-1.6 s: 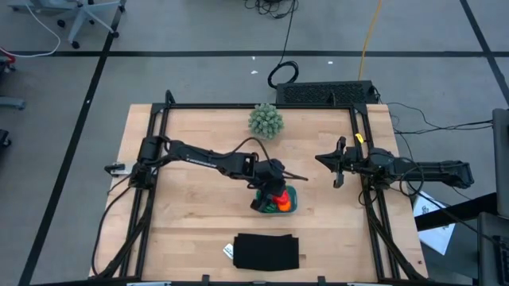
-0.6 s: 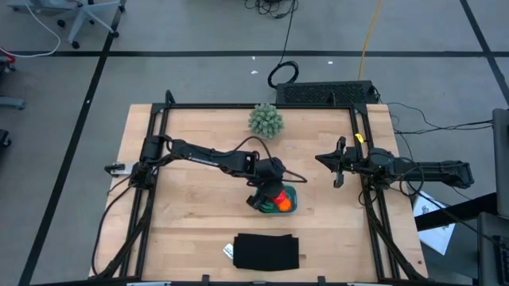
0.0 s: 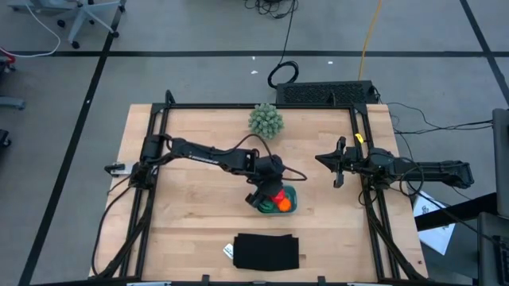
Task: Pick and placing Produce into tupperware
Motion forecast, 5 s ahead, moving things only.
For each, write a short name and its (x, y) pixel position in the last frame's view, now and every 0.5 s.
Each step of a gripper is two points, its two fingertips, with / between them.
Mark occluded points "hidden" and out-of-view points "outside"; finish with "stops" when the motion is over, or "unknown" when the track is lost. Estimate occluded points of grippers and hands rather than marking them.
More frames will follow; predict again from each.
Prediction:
robot's left gripper: (281, 189)/(272, 200) (280, 189)/(271, 200) (281, 188)/(272, 199) (282, 188)/(272, 198) (283, 187)/(273, 197) (285, 188)/(272, 199) (288, 190)/(275, 200) (290, 193)/(276, 202) (285, 192)/(281, 196) (277, 191)/(277, 191) (270, 194)/(270, 194)

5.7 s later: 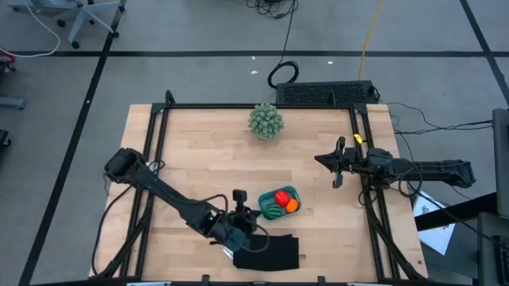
robot's left gripper: (262, 212)/(262, 212) (250, 209)/(250, 209) (252, 213)/(252, 213) (255, 214)/(255, 214) (258, 213)/(258, 213) (261, 207)/(261, 207) (262, 201)/(262, 201) stops
robot's right gripper: (315, 157)/(315, 157) (313, 162)/(313, 162) (310, 166)/(310, 166) (309, 178)/(309, 178) (307, 183)/(307, 183) (304, 185)/(304, 185) (303, 189)/(303, 189) (303, 194)/(303, 194) (302, 195)/(302, 195) (296, 198)/(296, 198) (294, 197)/(294, 197)

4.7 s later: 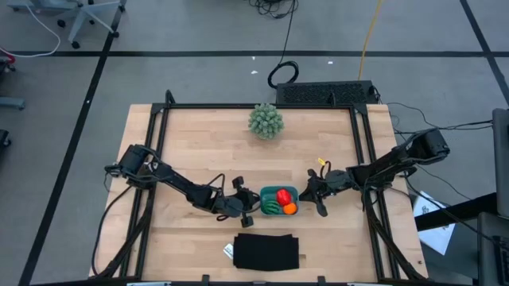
teal tupperware container: (279, 201) (277, 200) (273, 199) (269, 198) (268, 198) stops
red bell pepper: (283, 197) (281, 197) (278, 195) (274, 195) stops
orange fruit: (289, 208) (287, 208) (284, 207) (279, 207) (279, 206) stops
green striped toy watermelon: (271, 207) (269, 206) (265, 205) (262, 204) stops
robot's left gripper: (261, 198)/(262, 198) (260, 198)/(260, 198) (258, 195)/(258, 196) (254, 196)/(254, 196) (253, 194)/(253, 195) (253, 191)/(253, 191) (252, 192)/(252, 192) (251, 192)/(251, 193) stops
robot's right gripper: (295, 198)/(295, 198) (293, 197)/(293, 197) (290, 196)/(290, 196) (285, 196)/(285, 196) (284, 195)/(284, 195) (283, 195)/(283, 195) (283, 190)/(283, 190) (283, 190)/(283, 190) (283, 193)/(283, 193) stops

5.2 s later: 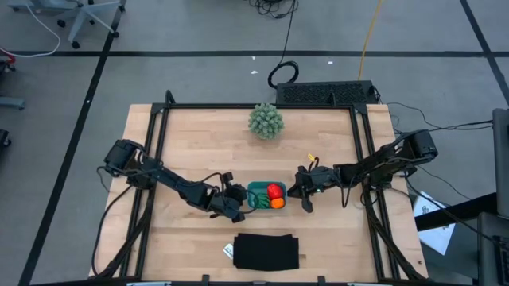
robot's left gripper: (248, 193)/(248, 195) (242, 191)/(244, 200) (243, 189)/(245, 197) (245, 186)/(247, 194) (247, 186)/(249, 194) (247, 186)/(249, 193) (245, 187)/(247, 195) (238, 185)/(240, 193) (231, 173)/(231, 175) (229, 148)/(229, 148) (206, 125)/(206, 125)
robot's right gripper: (285, 194)/(285, 193) (288, 196)/(288, 193) (285, 191)/(285, 188) (285, 197)/(285, 193) (286, 199)/(285, 196) (286, 200)/(286, 196) (287, 200)/(287, 196) (288, 200)/(288, 196) (291, 190)/(291, 189) (294, 162)/(294, 162) (304, 148)/(304, 148)

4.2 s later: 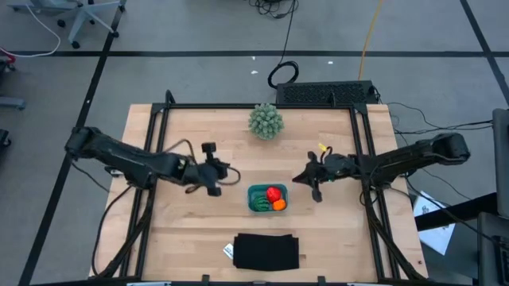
robot's left gripper: (230, 165)/(230, 166) (220, 134)/(220, 134) (200, 125)/(200, 125) (197, 150)/(197, 150) (202, 162)/(202, 162) (193, 159)/(193, 159) (198, 160)/(198, 160) (199, 168)/(199, 168) stops
robot's right gripper: (292, 181)/(292, 181) (299, 154)/(299, 154) (307, 147)/(307, 147) (310, 153)/(310, 153) (312, 154)/(312, 154) (319, 156)/(319, 156) (316, 155)/(316, 155) (317, 164)/(317, 164) (320, 165)/(320, 165) stops

